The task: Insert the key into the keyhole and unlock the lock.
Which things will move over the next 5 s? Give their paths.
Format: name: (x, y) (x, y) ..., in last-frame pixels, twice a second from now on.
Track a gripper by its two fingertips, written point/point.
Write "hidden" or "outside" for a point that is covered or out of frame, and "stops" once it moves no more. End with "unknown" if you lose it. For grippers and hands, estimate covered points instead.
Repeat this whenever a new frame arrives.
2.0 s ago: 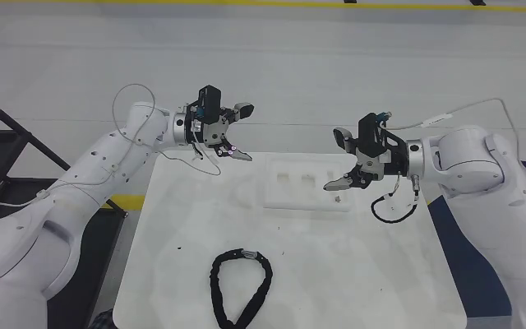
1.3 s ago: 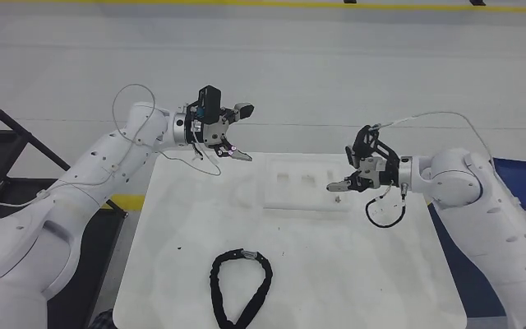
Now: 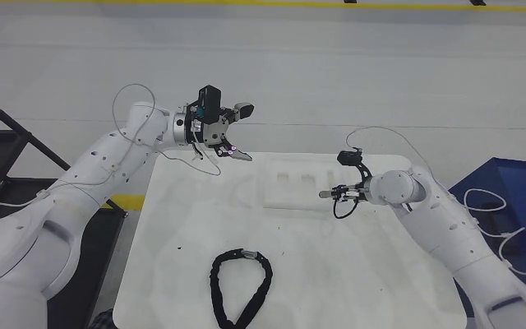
small silver key: (338, 199) (338, 199) (338, 199) (338, 199) (338, 199) (337, 198) (337, 197) (331, 195) (324, 191) stops
robot's left gripper: (253, 106)/(252, 162) (253, 106)/(252, 162) (253, 106)/(252, 162) (253, 106)/(252, 162) (253, 106)/(252, 162) (253, 106)/(252, 162) (253, 106)/(252, 162) (253, 106)/(252, 162) (253, 106)/(252, 162) (253, 106)/(252, 162) (256, 144)/(249, 196)
robot's right gripper: (318, 194)/(351, 194) (317, 195)/(351, 198) (315, 193)/(352, 195) (314, 199)/(350, 200) (327, 198)/(343, 199) (332, 199)/(339, 199) (336, 199)/(337, 199) (332, 190)/(332, 190) (320, 193)/(321, 193) (323, 189)/(324, 189) (323, 189)/(324, 189)

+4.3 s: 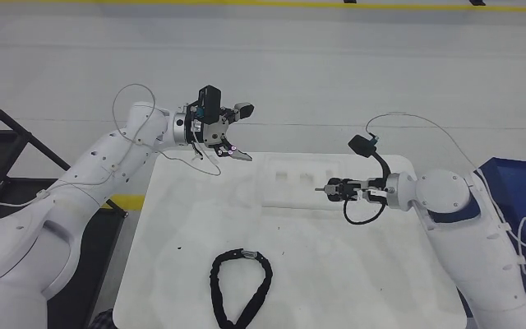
small silver key: (324, 189) (324, 189) (324, 189) (324, 189) (324, 189) (324, 189) (324, 189) (324, 189) (324, 190) (325, 204) (336, 222)
black chain lock: (241, 289) (241, 289) (241, 289) (241, 289) (241, 289) (241, 289) (241, 289) (241, 287) (245, 279) (256, 264) (282, 239)
robot's left gripper: (253, 106)/(252, 162) (256, 119)/(253, 174) (255, 172)/(244, 221) (256, 208)/(236, 254) (254, 211)/(233, 257) (255, 226)/(239, 273) (254, 230)/(239, 275) (252, 248)/(247, 263) (256, 249)/(256, 251) (272, 230)/(272, 232) (294, 220)/(294, 222)
robot's right gripper: (323, 189)/(324, 189) (323, 189)/(324, 189) (323, 189)/(324, 189) (323, 189)/(324, 189) (323, 189)/(324, 189) (323, 189)/(324, 189) (323, 189)/(324, 189) (323, 189)/(324, 189) (323, 189)/(324, 189) (323, 206)/(324, 206) (331, 223)/(331, 223)

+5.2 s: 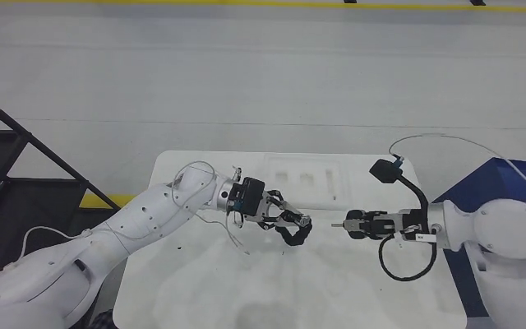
small silver key: (344, 225) (347, 225) (346, 229) (350, 225) stops
black chain lock: (294, 229) (298, 238) (301, 236) (311, 235) (320, 232) (322, 233) stops
robot's left gripper: (303, 219)/(302, 222) (310, 219)/(309, 221) (310, 219)/(310, 221) (328, 220)/(327, 222) (337, 217)/(336, 219) stops
robot's right gripper: (342, 225)/(343, 224) (346, 224)/(346, 224) (344, 226)/(345, 225) (351, 222)/(352, 221) (351, 218)/(351, 218) (349, 220)/(350, 219) (351, 220)/(352, 220) (352, 218)/(353, 218) (350, 218)/(351, 218) (350, 218)/(350, 218) (347, 221)/(348, 221)

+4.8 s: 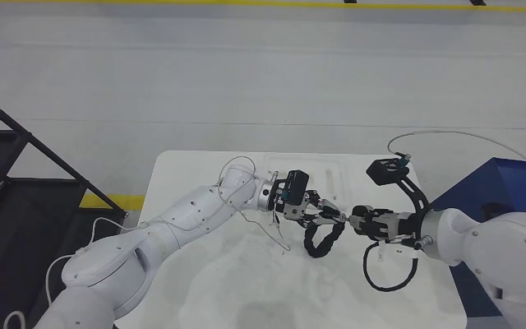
small silver key: (350, 220) (349, 224) (349, 226) (348, 226) (348, 228) (347, 229) (347, 229) (343, 225) (342, 215) (335, 207) (333, 204)
black chain lock: (324, 235) (323, 236) (323, 237) (323, 237) (323, 237) (322, 237) (323, 238) (323, 239) (323, 235) (307, 229) (304, 227)
robot's left gripper: (341, 217)/(340, 219) (341, 219)/(340, 221) (341, 221)/(340, 224) (341, 223)/(340, 225) (340, 223)/(340, 226) (341, 224)/(340, 226) (341, 227)/(340, 230) (342, 225)/(341, 228) (338, 218)/(338, 221) (323, 210)/(323, 212) (319, 204)/(318, 207)
robot's right gripper: (348, 219)/(349, 219) (347, 223)/(347, 223) (347, 225)/(347, 225) (347, 226)/(347, 225) (346, 229)/(347, 228) (345, 230)/(346, 230) (346, 228)/(347, 228) (342, 225)/(342, 224) (327, 215)/(359, 206) (333, 242)/(362, 200) (332, 244)/(359, 200)

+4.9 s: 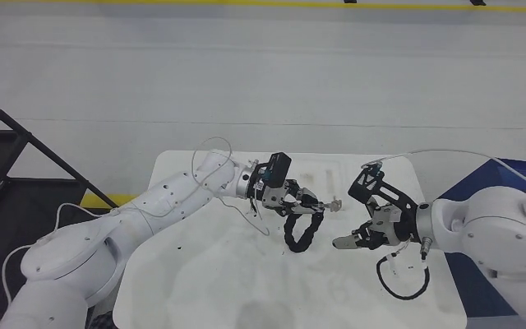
small silver key: (332, 206) (336, 199) (337, 198) (338, 197) (337, 198) (337, 200) (335, 209) (332, 213) (331, 214) stops
black chain lock: (304, 228) (305, 223) (307, 220) (309, 216) (309, 215) (308, 216) (308, 221) (307, 222) stops
robot's left gripper: (319, 206)/(318, 209) (320, 201)/(320, 203) (330, 199)/(330, 201) (330, 196)/(330, 198) (328, 193)/(327, 196) (330, 198)/(329, 200) (326, 212)/(325, 214) stops
robot's right gripper: (333, 247)/(361, 205) (334, 240)/(358, 183) (328, 249)/(349, 189) (324, 253)/(342, 192) (323, 258)/(339, 196) (323, 254)/(339, 194) (335, 245)/(347, 182) (339, 250)/(341, 188) (332, 223)/(331, 203) (324, 215)/(324, 214) (323, 210)/(323, 210)

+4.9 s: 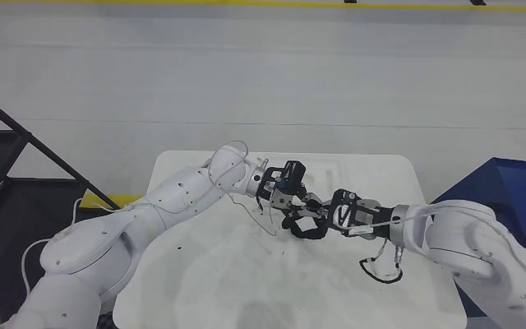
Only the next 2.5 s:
small silver key: (330, 214) (327, 230) (323, 245) (325, 264) (327, 272) (327, 272)
black chain lock: (306, 223) (306, 238) (306, 252) (307, 259) stops
robot's left gripper: (323, 211)/(322, 213) (321, 210)/(320, 212) (312, 236)/(311, 238) (317, 238)/(309, 267) (299, 172)/(288, 222) (278, 120)/(271, 176)
robot's right gripper: (323, 212)/(323, 211) (321, 218)/(326, 207) (333, 233)/(355, 179) (330, 235)/(349, 181) (334, 224)/(342, 172) (341, 182)/(345, 128)

